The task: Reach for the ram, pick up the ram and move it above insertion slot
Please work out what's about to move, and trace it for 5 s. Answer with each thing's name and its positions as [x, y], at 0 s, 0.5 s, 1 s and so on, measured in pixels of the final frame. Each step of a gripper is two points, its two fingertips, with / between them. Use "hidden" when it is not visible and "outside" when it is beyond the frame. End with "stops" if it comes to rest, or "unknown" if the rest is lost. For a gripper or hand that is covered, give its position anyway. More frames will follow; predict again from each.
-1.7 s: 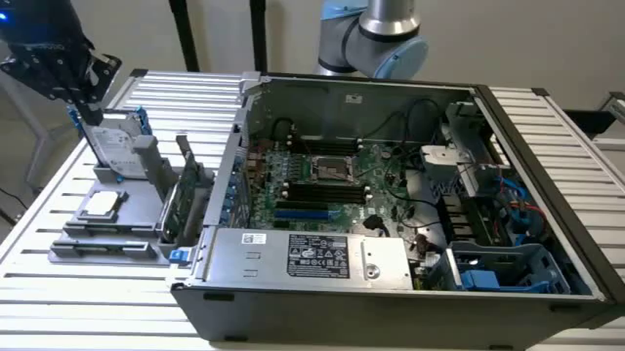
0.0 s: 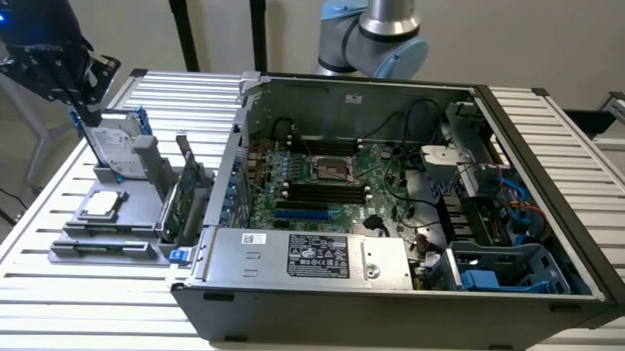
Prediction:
gripper: [98, 123]/[98, 123] [92, 132]/[92, 132] [85, 144]/[84, 144] [77, 157]/[76, 157] [69, 170]/[69, 170] [69, 172]/[68, 172] stops

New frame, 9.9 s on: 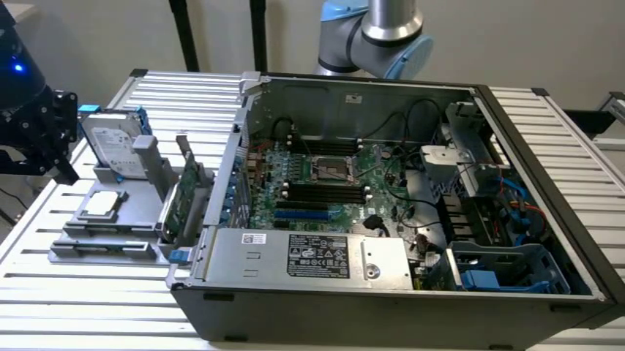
gripper: [72, 183]/[71, 183] [73, 184]/[73, 184] [74, 185]/[74, 185] [76, 182]/[73, 188] [79, 177]/[70, 195] [83, 181]/[72, 201] [85, 186]/[75, 206] [88, 190]/[77, 211] [91, 195]/[81, 215] [93, 199]/[84, 219] [95, 203]/[85, 224]

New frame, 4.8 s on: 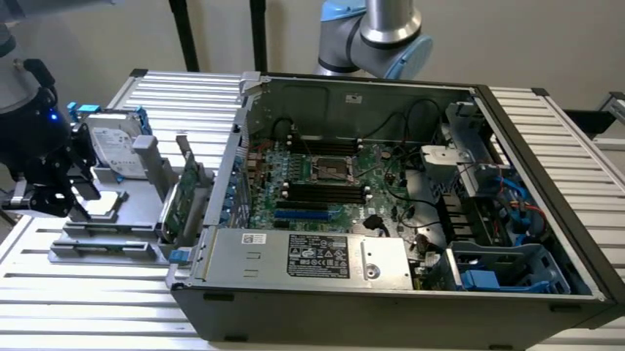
gripper: [95, 202]/[85, 222] [95, 207]/[85, 227] [96, 211]/[86, 232] [97, 216]/[87, 236] [99, 221]/[88, 241] [101, 226]/[90, 246] [103, 230]/[93, 250] [106, 233]/[95, 253] [108, 237]/[98, 257] [110, 240]/[100, 260] [111, 241]/[102, 261]

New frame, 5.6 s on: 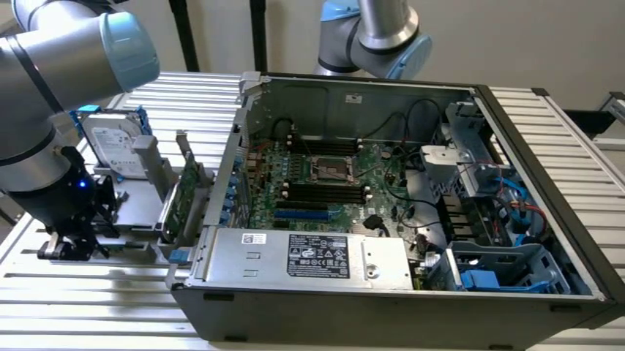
green RAM stick: [101, 248] [101, 248] [101, 248] [101, 248] [100, 247] [100, 247] [99, 246] [98, 245] [97, 244] [94, 239] [90, 234]
gripper: [113, 241]/[103, 261] [112, 244]/[105, 258] [109, 250]/[108, 253] [109, 250]/[108, 252] [109, 250]/[108, 252] [109, 250]/[108, 252] [109, 249]/[108, 252] [108, 248]/[107, 251] [107, 246]/[105, 249] [104, 243]/[103, 246] [102, 240]/[100, 242]

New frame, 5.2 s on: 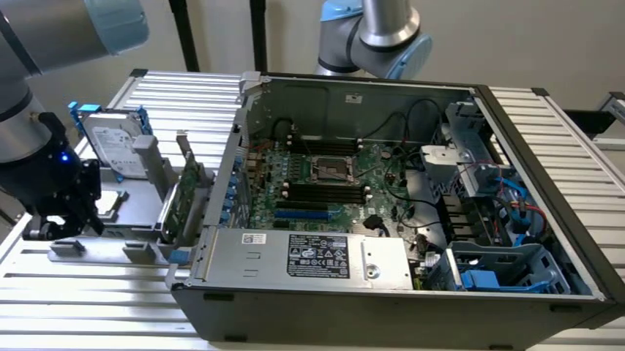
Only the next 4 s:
green RAM stick: [89, 232] [86, 224] [83, 216] [84, 208] [89, 198] [94, 188] [101, 178] [109, 170] [114, 166]
gripper: [100, 237]/[98, 239] [96, 228]/[94, 231] [93, 220]/[92, 223] [94, 211]/[93, 214] [97, 202]/[96, 205] [103, 192]/[102, 195] [110, 182]/[109, 184] [119, 173]/[117, 175] [129, 166]/[128, 168]

